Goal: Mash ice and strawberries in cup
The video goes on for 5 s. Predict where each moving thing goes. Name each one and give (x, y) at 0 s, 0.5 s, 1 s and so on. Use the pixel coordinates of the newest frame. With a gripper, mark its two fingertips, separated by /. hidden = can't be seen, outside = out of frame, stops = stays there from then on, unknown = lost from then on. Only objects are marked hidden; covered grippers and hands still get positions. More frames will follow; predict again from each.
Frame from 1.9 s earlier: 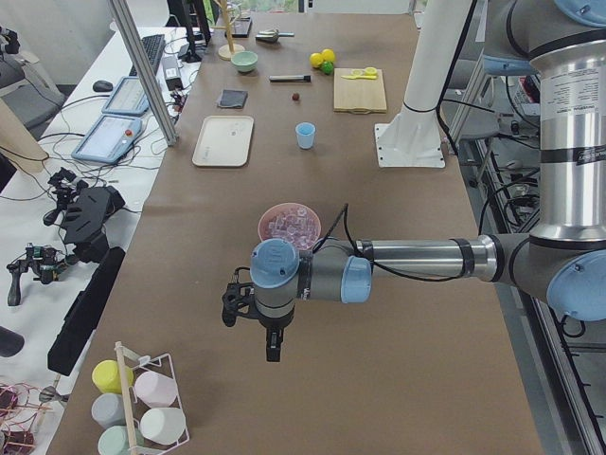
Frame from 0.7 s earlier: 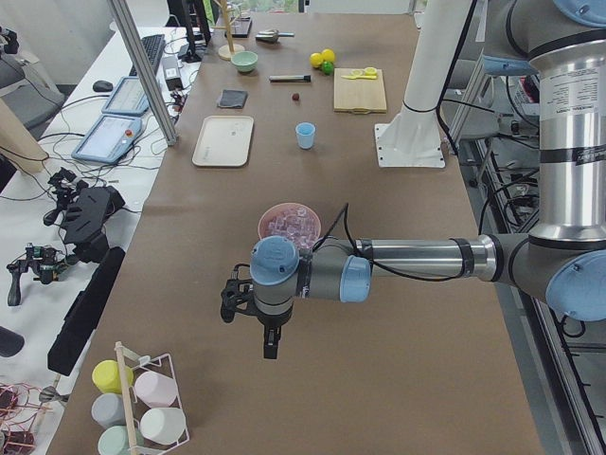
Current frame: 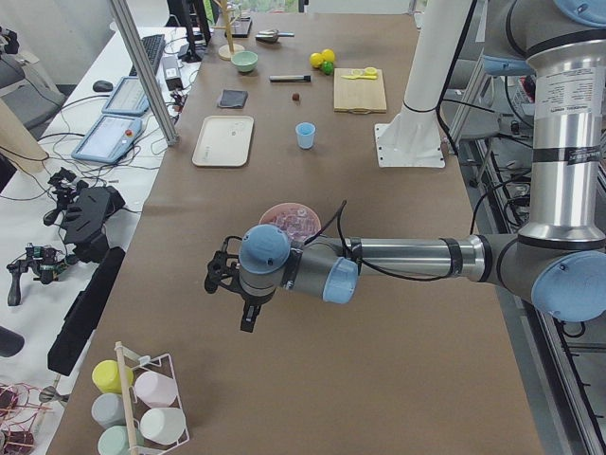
robot's left gripper: (249, 323)/(260, 289) (237, 304)/(252, 273) (240, 282)/(255, 253) (257, 249)/(272, 226) (272, 235)/(290, 217) (283, 245)/(303, 229) (289, 249)/(309, 234) (297, 248)/(315, 231) (301, 252)/(318, 236) (301, 249)/(316, 234) (305, 242)/(310, 237)

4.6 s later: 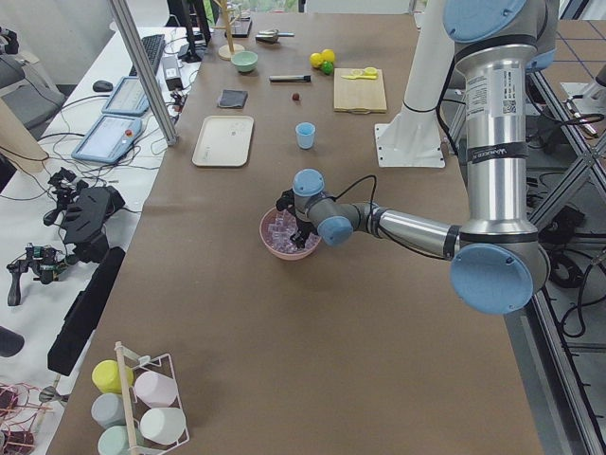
clear ice cube: (297, 245) (292, 239) (286, 234) (274, 222) (266, 200) (271, 173) (279, 148) (295, 131) (301, 128) stops
robot's left gripper: (302, 246)/(314, 235) (304, 242)/(309, 237) (296, 236)/(301, 232) (281, 226)/(286, 220) (267, 199)/(271, 193) (271, 167)/(274, 161) (284, 143)/(286, 137) (295, 130)/(296, 125) (300, 128)/(301, 122) stops

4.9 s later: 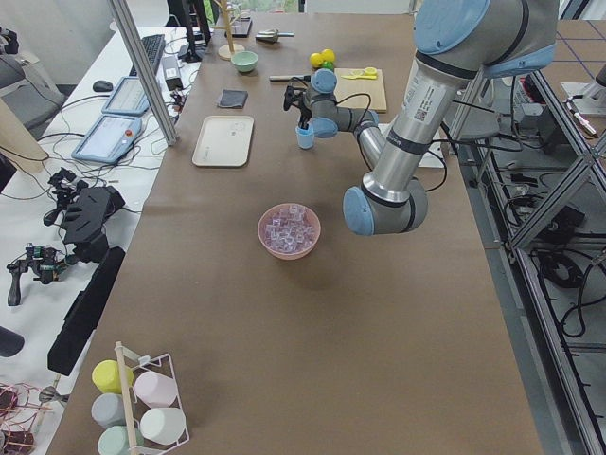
robot's left gripper: (301, 127)/(302, 121) (300, 130)/(303, 116) (301, 132)/(304, 114) (301, 142)/(306, 122) (292, 162)/(300, 142) (284, 200)/(295, 180) (275, 229)/(288, 209) (266, 231)/(278, 211) (263, 236)/(275, 218) stops

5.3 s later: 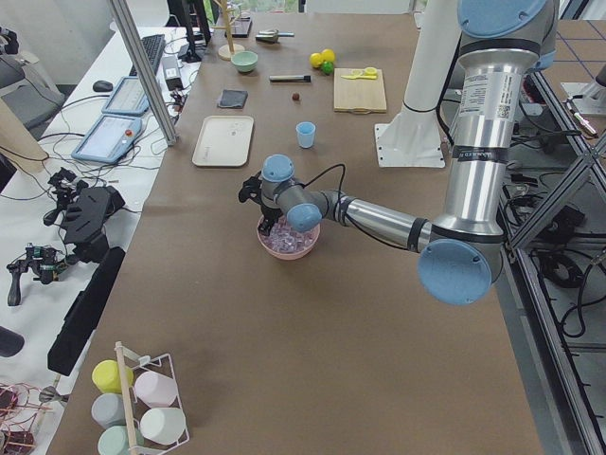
clear ice cube: (265, 233) (265, 226) (265, 216) (272, 185) (281, 156) (295, 137) (302, 131) (308, 128) hidden hidden hidden
robot's left gripper: (267, 234)/(274, 223) (269, 229)/(273, 222) (270, 212)/(274, 206) (270, 183)/(274, 176) (282, 155)/(284, 148) (296, 134)/(297, 127) (304, 124)/(304, 118) (306, 128)/(307, 114) (303, 137)/(305, 117) (282, 158)/(288, 140) (253, 198)/(266, 180)
robot's right gripper: (304, 7)/(301, 1) (304, 7)/(301, 1) (303, 7)/(301, 1) (303, 7)/(301, 1) (303, 7)/(301, 0) (303, 7)/(301, 0) (303, 7)/(301, 0) (303, 6)/(300, 0) (301, 6)/outside (296, 11)/(295, 4) (290, 33)/(292, 26)

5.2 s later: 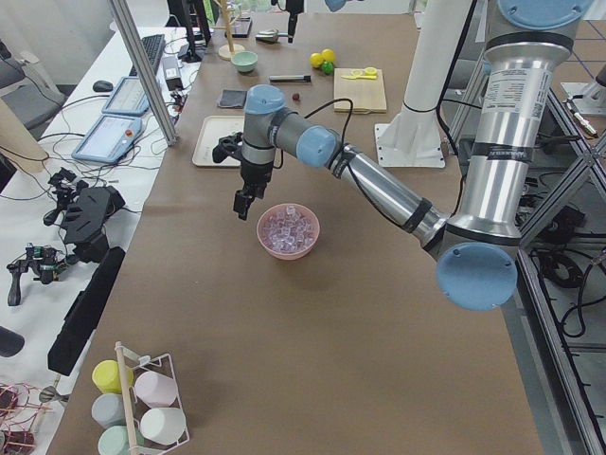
red strawberry: (295, 97) (295, 97) (295, 97) (295, 97) (295, 97) (295, 97) (295, 102) (295, 106) (298, 112) (304, 119) (308, 123)
robot's left gripper: (243, 219)/(259, 200) (249, 295)/(266, 267) (272, 324)/(286, 291) (276, 328)/(290, 296) (275, 328)/(290, 296) (275, 327)/(289, 295) (274, 327)/(289, 295) (276, 330)/(291, 298) (279, 333)/(295, 301) stops
robot's right gripper: (290, 44)/(292, 36) (299, 76)/(301, 66) (298, 97)/(298, 87) (297, 100)/(296, 90) (295, 102)/(296, 92) (296, 100)/(296, 97) (291, 101)/(291, 98) (294, 110)/(293, 107) (302, 119)/(301, 116) (308, 124)/(307, 120) (306, 124)/(305, 118)

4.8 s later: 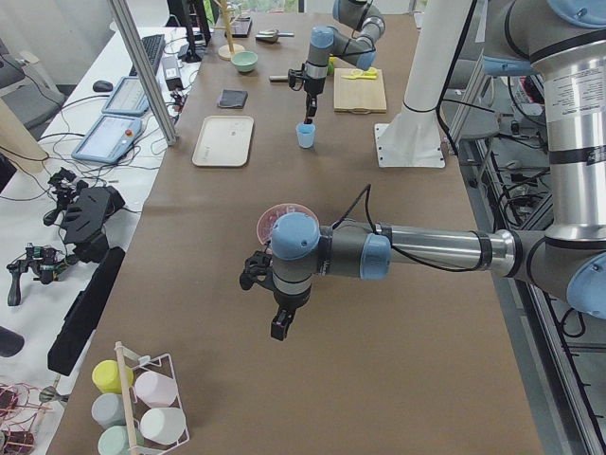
robot's left gripper: (282, 335)/(297, 303) (285, 337)/(300, 305) (288, 340)/(302, 308) (293, 349)/(305, 315) (293, 350)/(305, 317) (292, 349)/(305, 315) stops
robot's right gripper: (307, 124)/(306, 120) (306, 123)/(305, 114) (291, 106)/(292, 96) (280, 79)/(280, 69) (280, 71)/(279, 60) (282, 73)/(281, 63) (284, 77)/(286, 67) (286, 86)/(286, 75) stops

